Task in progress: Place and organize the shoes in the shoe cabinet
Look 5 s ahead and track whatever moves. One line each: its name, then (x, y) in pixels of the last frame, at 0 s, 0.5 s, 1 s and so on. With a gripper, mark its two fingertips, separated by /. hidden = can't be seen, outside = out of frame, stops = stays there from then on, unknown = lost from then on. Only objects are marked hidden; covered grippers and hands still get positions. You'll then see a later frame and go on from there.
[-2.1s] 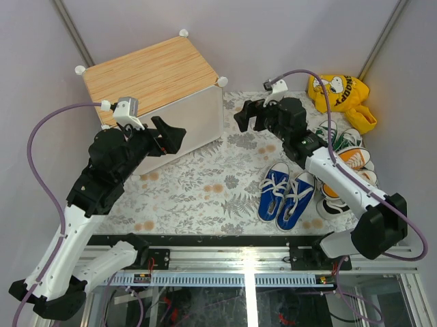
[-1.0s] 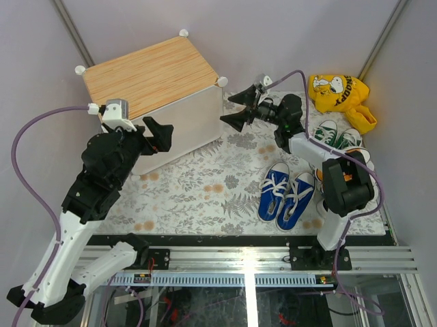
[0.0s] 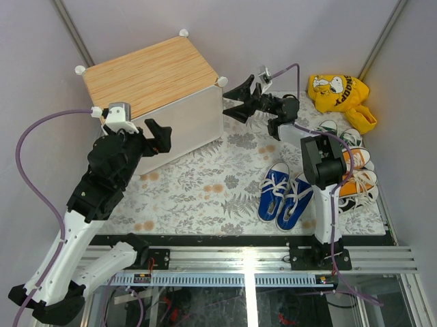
white cabinet door: (172, 131) (172, 131) (173, 132) (173, 144) (172, 170) (157, 192) (136, 210) stops
robot's left gripper: (145, 129)/(170, 127) (146, 129)/(171, 127) (146, 130)/(172, 128) (146, 130)/(172, 128) (148, 129)/(173, 126) (157, 127)/(181, 124) (160, 134)/(183, 131) (159, 139)/(182, 137) (158, 145)/(182, 143) stops
robot's right gripper: (223, 112)/(223, 96) (222, 108)/(223, 92) (220, 109)/(221, 93) (224, 126)/(222, 113) (225, 180)/(218, 161) (213, 266)/(196, 241) (194, 247)/(194, 223) (250, 184)/(275, 184) (279, 196)/(299, 203) (274, 196)/(291, 202) (271, 204)/(288, 211)

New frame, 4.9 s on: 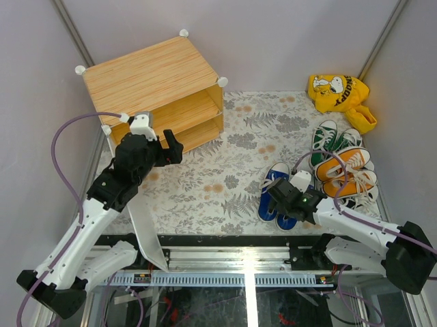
blue sneaker: (274, 192) (274, 192) (248, 200) (217, 208) (204, 212) (204, 211) (204, 211) (199, 201) (185, 157) (178, 136) (176, 122)
blue sneaker: (296, 201) (296, 201) (265, 199) (229, 196) (214, 195) (213, 195) (213, 195) (209, 185) (199, 143) (194, 124) (191, 111)
robot's left gripper: (159, 146)/(183, 145) (158, 146)/(182, 145) (156, 146)/(180, 145) (155, 146)/(179, 145) (155, 147)/(179, 145) (155, 147)/(179, 145) (153, 147)/(178, 145) (143, 128)/(168, 125) (138, 126)/(164, 123) (135, 126)/(162, 124) (134, 128)/(161, 125)
robot's right gripper: (273, 203)/(290, 209) (272, 204)/(287, 210) (280, 206)/(281, 206) (224, 206)/(224, 206) (216, 211)/(229, 199) (218, 214)/(229, 202) (220, 211)/(225, 207) (222, 205)/(222, 204) (202, 154)/(203, 154) (197, 138)/(198, 138) (192, 118)/(193, 118)

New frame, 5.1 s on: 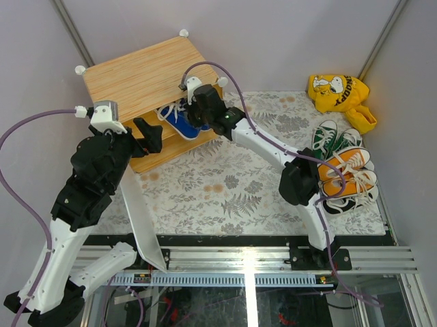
blue sneaker: (190, 108) (190, 107) (193, 107) (197, 109) (199, 111) (201, 113) (201, 113) (201, 113) (201, 113) (202, 112) (202, 108)
robot's right gripper: (190, 115)/(190, 115) (187, 114)/(190, 113) (180, 115)/(196, 106) (180, 123)/(198, 112) (183, 136)/(195, 118) (194, 141)/(203, 119) (204, 143)/(216, 120) (208, 141)/(226, 128) (205, 133)/(223, 124) (202, 123)/(217, 115) (207, 121)/(208, 120)

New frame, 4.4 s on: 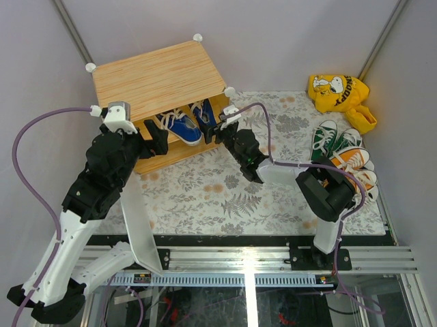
blue sneaker: (176, 124) (176, 124) (176, 124) (176, 124) (176, 124) (176, 124) (176, 124) (176, 124) (175, 123) (174, 125) (182, 112)
blue sneaker: (201, 112) (202, 109) (203, 105) stops
robot's right gripper: (202, 124)/(219, 115) (206, 122)/(210, 120) (207, 112)/(208, 111) (207, 109)/(208, 108) (204, 114)/(221, 104) (205, 129)/(222, 114) (195, 145)/(206, 128) (186, 136)/(196, 123) (186, 133)/(193, 124) (189, 127)/(190, 127) (196, 116)/(196, 115)

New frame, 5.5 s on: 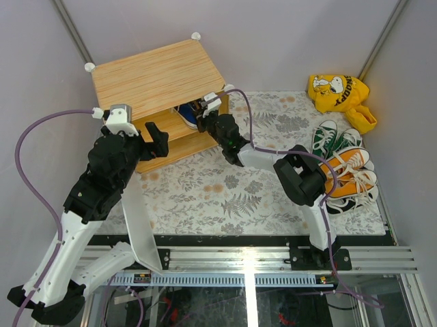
orange sneaker: (343, 163) (343, 163) (343, 163) (343, 163) (343, 163) (343, 163) (343, 163) (342, 164) (339, 165) (336, 164) (316, 146)
orange sneaker: (350, 184) (350, 184) (350, 184) (350, 184) (349, 185) (349, 185) (349, 185) (349, 185) (348, 185) (348, 182) (333, 161)
robot's right gripper: (194, 111)/(194, 110) (189, 117)/(203, 109) (199, 130)/(215, 121) (307, 141)/(331, 152) (331, 166)/(349, 181) (335, 176)/(345, 188) (338, 165)/(347, 175) (332, 174)/(341, 184) (329, 174)/(335, 181) (335, 180)/(335, 180) (323, 157)/(323, 157)

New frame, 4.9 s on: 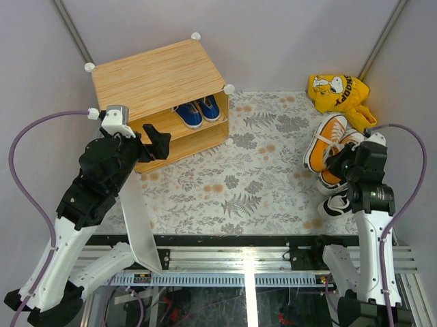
orange sneaker: (326, 143) (250, 164) (225, 190) (223, 191) (223, 191) (201, 184) (179, 176) (159, 164) (145, 145) (143, 136) (145, 131)
orange sneaker: (342, 161) (272, 164) (246, 186) (245, 186) (245, 187) (221, 175) (197, 163) (176, 149) (162, 132) (160, 125) (163, 122)
robot's left gripper: (144, 133)/(170, 133) (145, 131)/(171, 130) (144, 131)/(170, 130) (144, 133)/(170, 131) (144, 134)/(170, 132) (146, 134)/(173, 133) (137, 121)/(165, 119) (130, 122)/(158, 120) (126, 126)/(154, 124) (127, 128)/(155, 126) (129, 129)/(156, 128)
robot's right gripper: (328, 158)/(328, 158) (263, 172)/(263, 172) (240, 197)/(243, 196) (231, 201)/(242, 196) (234, 203)/(246, 200) (237, 206)/(238, 205) (212, 196)/(212, 196) (182, 169)/(182, 169) (163, 147)/(163, 147) (162, 141)/(162, 141) (146, 125)/(158, 120)

